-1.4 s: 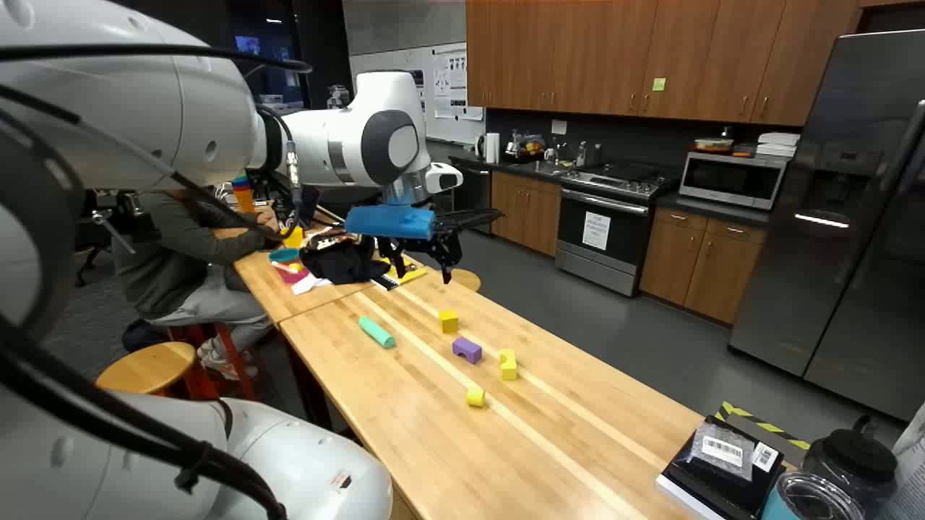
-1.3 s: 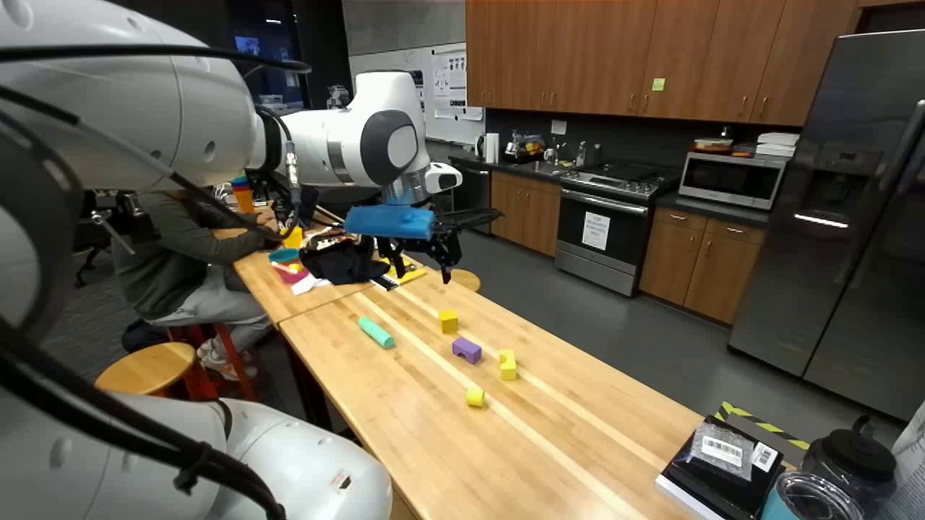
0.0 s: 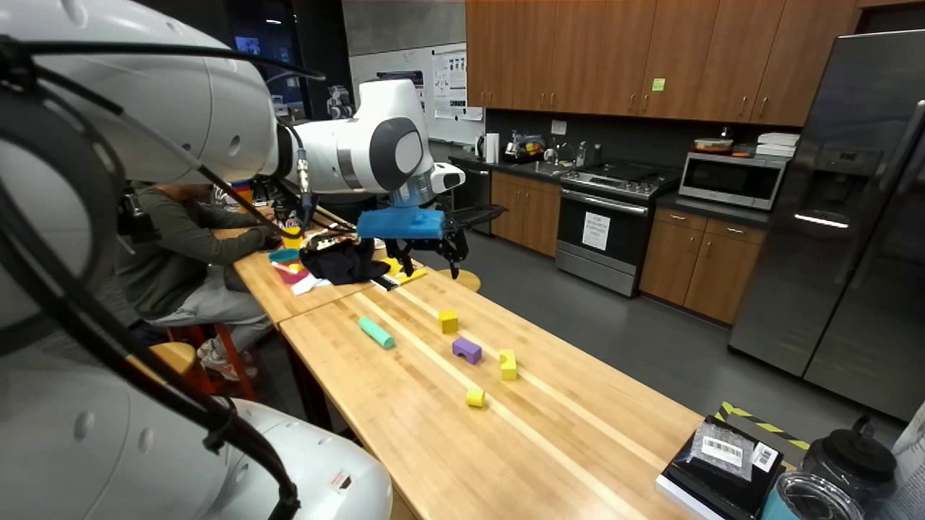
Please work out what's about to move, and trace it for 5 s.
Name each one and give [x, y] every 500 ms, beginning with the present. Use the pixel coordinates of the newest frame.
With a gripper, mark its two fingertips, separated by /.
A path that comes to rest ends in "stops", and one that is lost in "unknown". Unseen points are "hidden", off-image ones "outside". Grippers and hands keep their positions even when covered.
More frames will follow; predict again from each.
gripper: [455, 278]/[414, 276] [460, 279]/[420, 283] [471, 292]/[432, 296] [479, 298]/[440, 301] [475, 303]/[437, 302] [478, 305]/[441, 306] [495, 313]/[459, 316] [505, 321]/[470, 323] [510, 333]/[476, 335] [513, 344]/[479, 346] [513, 352]/[480, 353]

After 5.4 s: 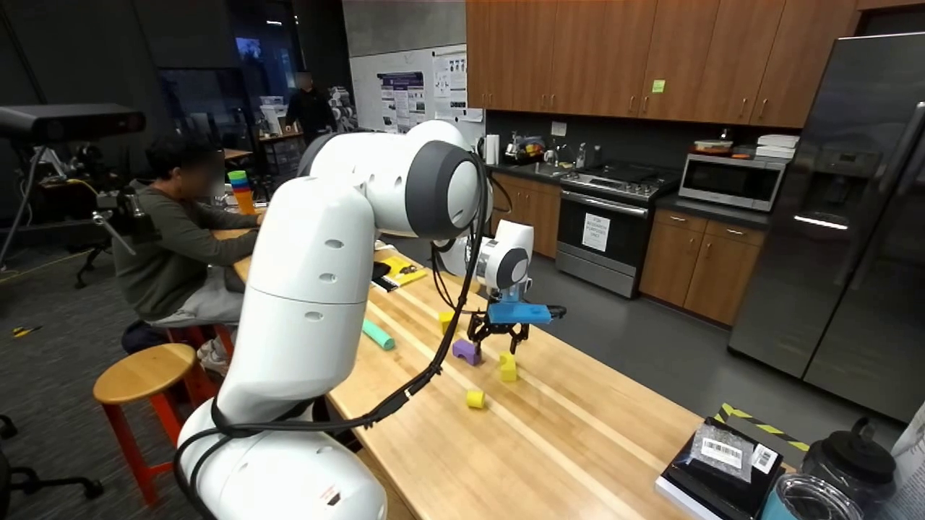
yellow arch block: [507, 364] [507, 364] [507, 364] [507, 364] [508, 365] [511, 366] [515, 358] [516, 337] [490, 330] [461, 335] [458, 328]
gripper: [511, 353]/[479, 353] [514, 352]/[483, 353] [521, 353]/[490, 354] [524, 359]/[493, 359] [524, 363]/[497, 362] [516, 364]/[508, 364] [523, 356]/[515, 357] [524, 335]/[516, 337] [497, 323]/[490, 328] [464, 330]/[457, 335] [463, 315]/[458, 322]

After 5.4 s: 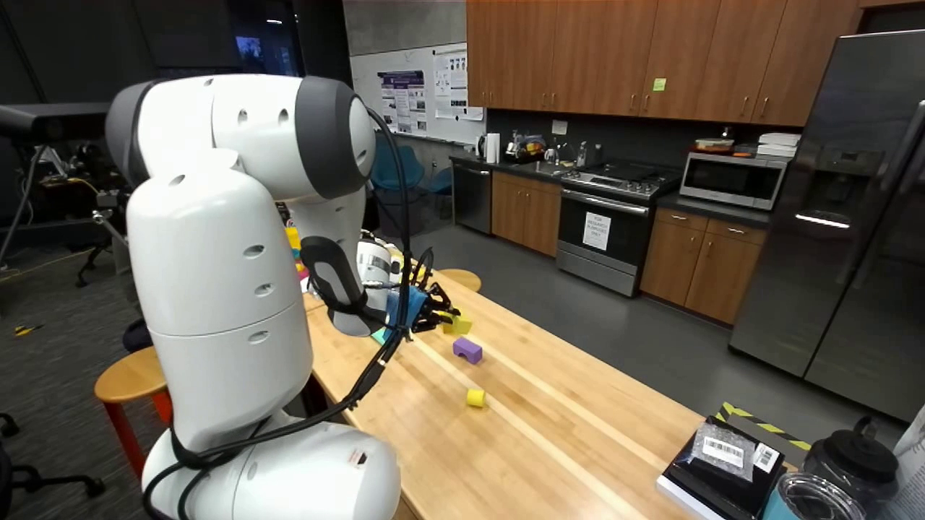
yellow arch block: [457, 322] [450, 321] [456, 311] [462, 312] [461, 312] [470, 309] [480, 306] [477, 315] [472, 319] [468, 322] [465, 325]
gripper: [459, 313]/[455, 320] [452, 312]/[448, 319] [455, 301]/[452, 309] [464, 304]/[460, 311] [464, 305]/[460, 311] [464, 305]/[460, 311] [477, 301]/[475, 308] [476, 310]/[474, 317] [471, 313]/[469, 320] [466, 317]/[464, 324] [464, 319]/[462, 326]

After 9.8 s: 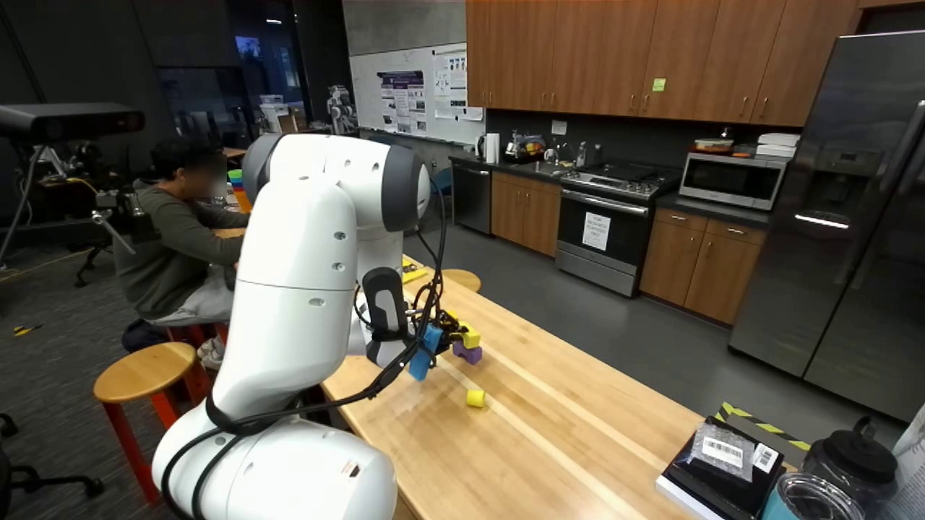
gripper: [467, 329]/[464, 336] [467, 331]/[464, 338] [467, 333]/[464, 339] [466, 333]/[463, 340] [466, 334]/[463, 340] [466, 334]/[464, 340] [467, 331]/[462, 344] [467, 324]/[456, 351] [467, 324]/[456, 350] [462, 329]/[451, 356] [461, 329]/[451, 358]

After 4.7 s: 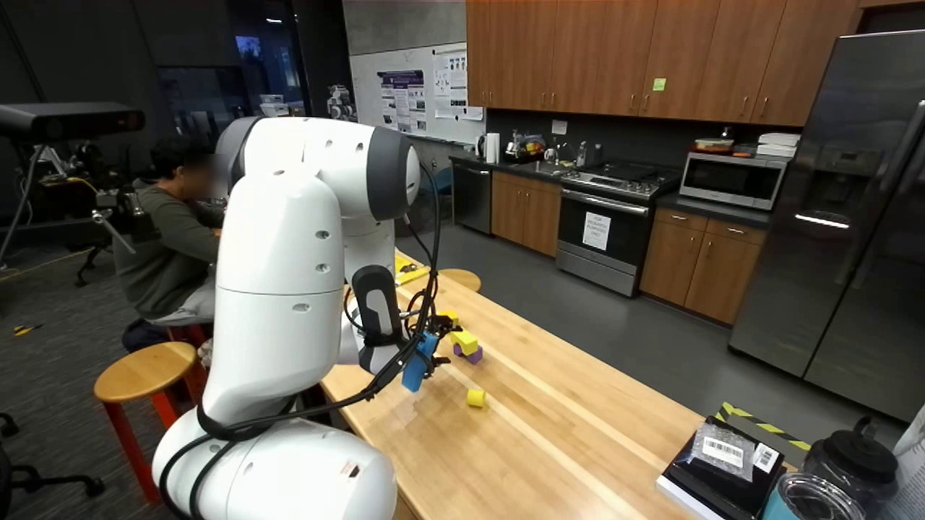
gripper: [461, 330]/[450, 358] [462, 327]/[451, 356] [463, 331]/[457, 346] [461, 336]/[461, 336] [462, 336]/[462, 336] [462, 337]/[461, 338] [460, 343]/[460, 343] stops

